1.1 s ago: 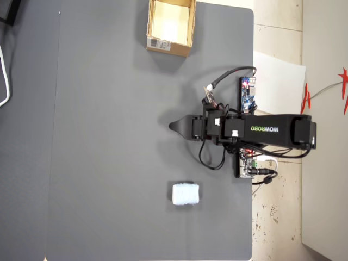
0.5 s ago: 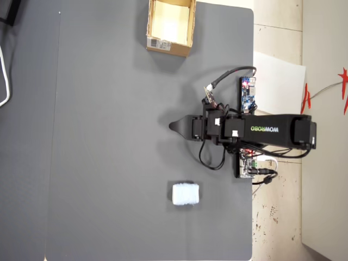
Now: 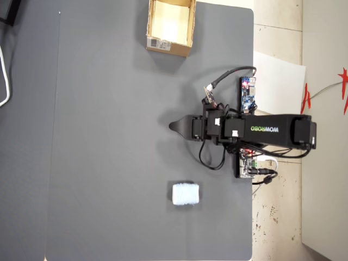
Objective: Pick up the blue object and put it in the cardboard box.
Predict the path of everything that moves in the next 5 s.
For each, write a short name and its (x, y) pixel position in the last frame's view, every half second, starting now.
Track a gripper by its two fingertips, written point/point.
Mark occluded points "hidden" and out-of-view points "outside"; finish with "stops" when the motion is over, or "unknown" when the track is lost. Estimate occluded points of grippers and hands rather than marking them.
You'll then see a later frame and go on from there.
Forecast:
light blue yarn spool: (185, 194) (185, 194) (185, 194) (185, 194) (185, 194) (185, 194) (185, 194) (172, 152) (156, 100) (165, 22) (168, 16)
black robot gripper: (169, 126)/(173, 127) (169, 126)/(173, 127) (169, 126)/(173, 127) (169, 129)/(173, 129) (173, 151)/(176, 143) (178, 177)/(180, 159) (182, 203)/(185, 176) (169, 158)/(174, 144) (151, 96)/(160, 101) (164, 7)/(169, 28) (173, 4)/(175, 24)

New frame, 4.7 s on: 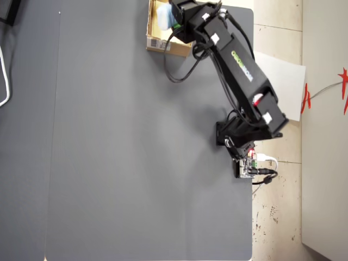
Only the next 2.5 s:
black robot gripper: (171, 3)/(174, 22) (175, 5)/(175, 25) (161, 28)/(164, 41) (148, 52)/(153, 58) (153, 114)/(158, 115) (164, 124)/(168, 125)

